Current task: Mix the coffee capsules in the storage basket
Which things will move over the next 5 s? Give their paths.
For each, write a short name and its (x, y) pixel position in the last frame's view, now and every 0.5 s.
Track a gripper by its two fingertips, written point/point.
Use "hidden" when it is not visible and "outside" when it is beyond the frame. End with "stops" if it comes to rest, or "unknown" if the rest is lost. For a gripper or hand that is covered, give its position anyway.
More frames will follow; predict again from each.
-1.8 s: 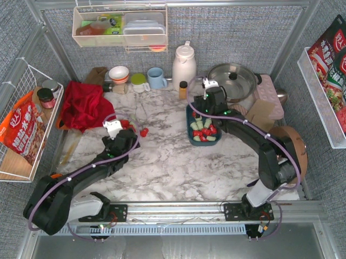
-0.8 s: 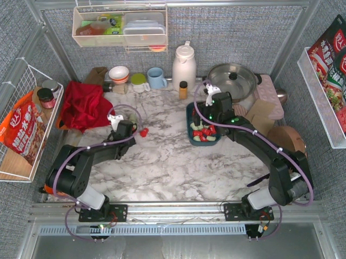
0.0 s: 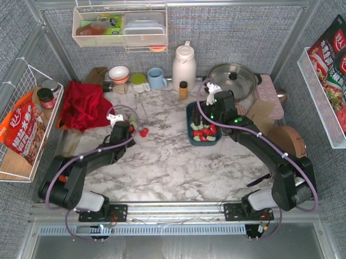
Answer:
pale green coffee capsule: hidden (156, 148) hidden hidden hidden hidden (198, 117) stops
robot's left gripper: (128, 139)/(133, 138) (156, 148)/(160, 151) (168, 146)/(172, 151) (169, 144)/(173, 149) (155, 137)/(171, 148) (138, 140)/(157, 144) (130, 146)/(149, 145) (129, 147)/(147, 144) (131, 139)/(146, 135) (138, 134)/(150, 133) (137, 133)/(148, 134)
robot's right gripper: (191, 118)/(204, 115) (170, 134)/(181, 130) (165, 148)/(174, 144) (165, 148)/(170, 145) (169, 144)/(174, 141) (187, 131)/(193, 128) (204, 123)/(212, 121) (201, 106)/(209, 105) (202, 127)/(211, 127) (201, 128)/(209, 128) (200, 129)/(208, 129)

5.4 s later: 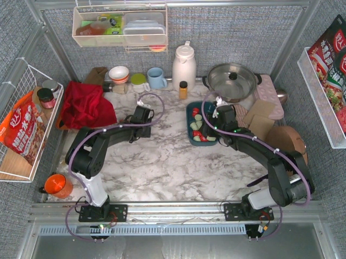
red coffee capsule: hidden (161, 138) (166, 137) (171, 136) (172, 137) hidden hidden hidden hidden hidden hidden
robot's left gripper: (142, 133)/(149, 133) (148, 136)/(155, 137) (166, 135)/(171, 140) (173, 133)/(178, 139) (171, 129)/(181, 139) (149, 127)/(167, 132) (124, 138)/(142, 134) (118, 139)/(134, 133) (116, 134)/(127, 128) (119, 130)/(126, 124) (121, 132)/(125, 127)
robot's right gripper: (200, 129)/(207, 129) (194, 126)/(202, 125) (180, 132)/(186, 131) (174, 136)/(180, 134) (174, 136)/(176, 135) (188, 126)/(192, 125) (199, 101)/(208, 100) (202, 118)/(213, 116) (200, 125)/(210, 123) stops

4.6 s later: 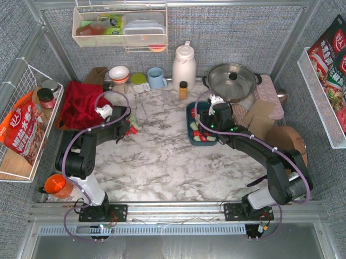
red coffee capsule: (126, 131) (128, 132) (138, 136) (157, 137) (172, 144) hidden hidden hidden hidden (201, 110) (201, 110)
robot's left gripper: (120, 132)/(126, 126) (121, 132)/(125, 129) (130, 129)/(136, 126) (154, 134)/(160, 138) (174, 140)/(178, 147) (176, 139)/(181, 145) (178, 138)/(182, 145) (170, 133)/(183, 150) (153, 130)/(171, 139) (137, 137)/(156, 137) (125, 135)/(142, 129)
robot's right gripper: (198, 125)/(209, 124) (198, 126)/(208, 124) (196, 123)/(206, 122) (183, 125)/(192, 122) (171, 141)/(179, 136) (172, 144)/(179, 139) (171, 147)/(178, 142) (173, 144)/(178, 141) (199, 122)/(205, 121) (197, 105)/(209, 105) (208, 115)/(226, 115)

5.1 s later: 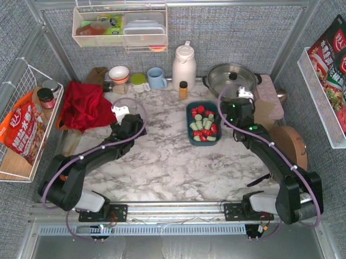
red coffee capsule: hidden hidden hidden hidden hidden (162, 137) (169, 136) (171, 138) (172, 139) hidden hidden
robot's left gripper: (125, 132)/(141, 126) (126, 130)/(138, 124) (127, 133)/(136, 129) (126, 135)/(135, 132) (142, 133)/(151, 134) (160, 134)/(168, 141) (168, 134)/(175, 142) (172, 133)/(179, 142) (166, 128)/(180, 144) (149, 129)/(167, 137) (140, 139)/(158, 140)
robot's right gripper: (218, 115)/(237, 118) (220, 113)/(237, 117) (218, 113)/(234, 117) (216, 114)/(232, 117) (208, 113)/(222, 115) (182, 130)/(193, 126) (169, 140)/(178, 134) (167, 140)/(173, 136) (169, 140)/(173, 137) (191, 126)/(197, 124) (208, 117)/(215, 116)

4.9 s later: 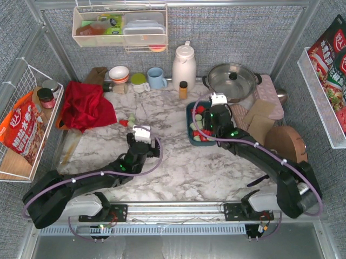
pale green coffee capsule: (132, 125) (132, 125) (132, 125) (132, 125) hidden hidden hidden hidden (157, 137) hidden hidden
robot's left gripper: (140, 139)/(158, 141) (132, 144)/(151, 144) (123, 150)/(142, 145) (117, 139)/(131, 131) (127, 128)/(135, 123) (129, 127)/(136, 122) (128, 125)/(133, 121) (131, 129)/(137, 125) (151, 136)/(157, 139) (164, 137)/(170, 143) (158, 131)/(172, 142)
robot's right gripper: (207, 119)/(214, 118) (205, 106)/(211, 106) (196, 115)/(207, 117) (197, 121)/(211, 121) (196, 127)/(209, 125) (194, 127)/(206, 126) (193, 126)/(205, 125) (192, 126)/(204, 124) (172, 129)/(183, 125) (160, 143)/(170, 138) (165, 140)/(169, 138)

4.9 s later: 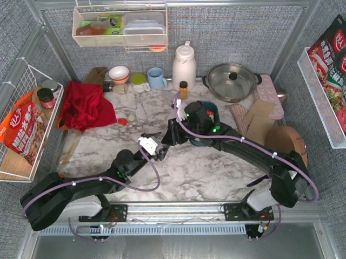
red coffee capsule: (123, 121) (123, 121) hidden (123, 121) (123, 121) (123, 121) (122, 122) (131, 125) (160, 127) (188, 129) (200, 122)
robot's left gripper: (161, 132)/(172, 142) (136, 125)/(156, 128) (110, 132)/(126, 124) (111, 119)/(125, 117) (118, 123)/(128, 122) (118, 122)/(127, 121) (117, 120)/(127, 119) (124, 126)/(133, 125) (160, 124)/(168, 129) (191, 118)/(196, 127) (187, 114)/(199, 127)
robot's right gripper: (163, 141)/(167, 139) (188, 125)/(195, 123) (196, 130)/(210, 127) (194, 130)/(208, 126) (192, 130)/(206, 126) (192, 131)/(206, 126) (190, 132)/(204, 128) (190, 131)/(204, 126) (187, 126)/(201, 122) (188, 125)/(202, 123) (205, 121)/(221, 122)

